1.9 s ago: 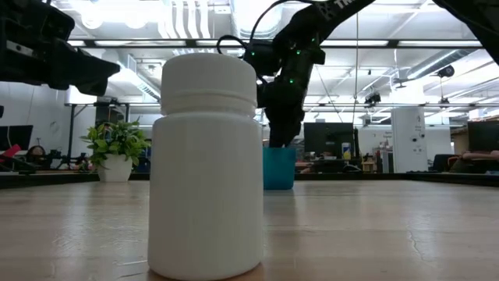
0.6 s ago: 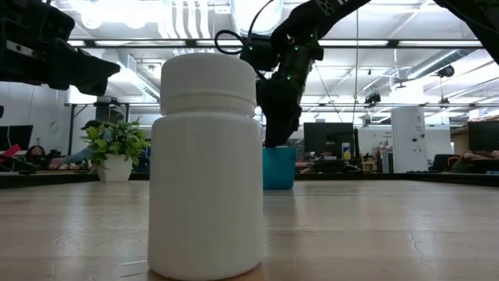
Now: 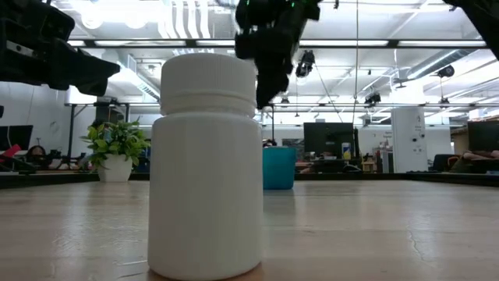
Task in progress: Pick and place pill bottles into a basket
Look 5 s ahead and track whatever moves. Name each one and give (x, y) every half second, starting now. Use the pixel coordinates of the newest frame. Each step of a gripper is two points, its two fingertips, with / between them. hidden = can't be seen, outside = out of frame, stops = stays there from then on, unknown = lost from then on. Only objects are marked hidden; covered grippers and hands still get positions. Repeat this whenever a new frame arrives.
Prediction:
robot's left gripper: (117, 74)/(116, 74) (114, 75)/(114, 75) (115, 63)/(115, 63) (115, 63)/(114, 63) (116, 45)/(116, 45) outside outside (204, 19)/outside (215, 32)/(176, 9) (237, 36)/outside (241, 37)/outside
robot's right gripper: (257, 105)/(258, 111) (275, 81)/(275, 81) (310, 67)/(310, 67) (353, 34)/(353, 34) (379, 30)/(379, 30) (381, 45)/(381, 45) (384, 56)/(384, 56) (385, 61)/(385, 61) (386, 68)/(386, 68) stops

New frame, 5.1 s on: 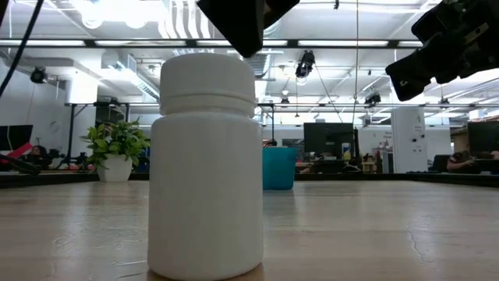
white pill bottle: (206, 167) (206, 167) (206, 167) (206, 167) (206, 167) (206, 167) (206, 167) (206, 167) (207, 167) (225, 123) (266, 15)
robot's left gripper: (245, 45)/outside (248, 43)/outside (254, 40)/outside (261, 48)/outside (252, 94)/(169, 61) (251, 130)/(171, 113) (262, 126)/(182, 107) (263, 150)/(181, 139) (261, 152)/(179, 140) (263, 130)/(210, 114) (282, 11)/outside
robot's right gripper: (387, 70)/(387, 70) (389, 76)/(389, 76) (389, 76)/(389, 76) (389, 77)/(389, 77) (389, 78)/(389, 78) (390, 80)/(390, 80) (391, 81)/(391, 81) stops

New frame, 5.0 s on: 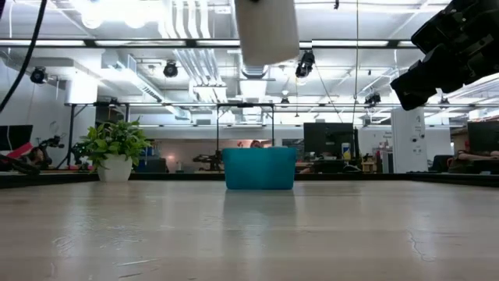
white pill bottle: (266, 15) (266, 68) (263, 87) (260, 98) (257, 112) (254, 125) (248, 135) (244, 142) (244, 145) (246, 148) (246, 151)
robot's left gripper: (282, 11)/outside (275, 70)/(266, 68) (266, 95)/(261, 93) (268, 94)/(262, 91) (262, 121)/(256, 119) (262, 122)/(257, 121) (255, 132)/(250, 132) (254, 140)/(248, 139) (252, 147)/(246, 146) (255, 146)/(250, 145) (255, 161)/(250, 161)
robot's right gripper: (392, 85)/(392, 85) (395, 92)/(395, 92) (395, 99)/(395, 99) (386, 102)/(386, 102) (383, 96)/(383, 96) (380, 91)/(380, 91) stops

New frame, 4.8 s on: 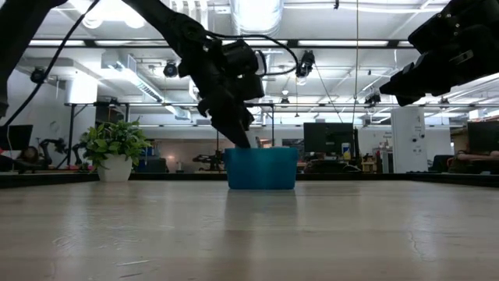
robot's left gripper: (254, 149)/(250, 149) (255, 164)/(250, 164) (256, 162)/(251, 161) (268, 113)/(263, 109) (231, 53)/(223, 45) (179, 40)/(177, 38) (142, 35)/(142, 35) (120, 49)/(119, 49) (112, 58)/(112, 58) (122, 67)/(121, 67) (123, 74)/(123, 74)
robot's right gripper: (380, 90)/(380, 90) (380, 90)/(380, 90) (380, 90)/(380, 90) (380, 90)/(380, 90) (380, 90)/(380, 90) (379, 86)/(379, 86) (381, 72)/(381, 72) (384, 54)/(384, 54) (386, 55)/(386, 55) (384, 61)/(384, 61) (384, 64)/(384, 64)

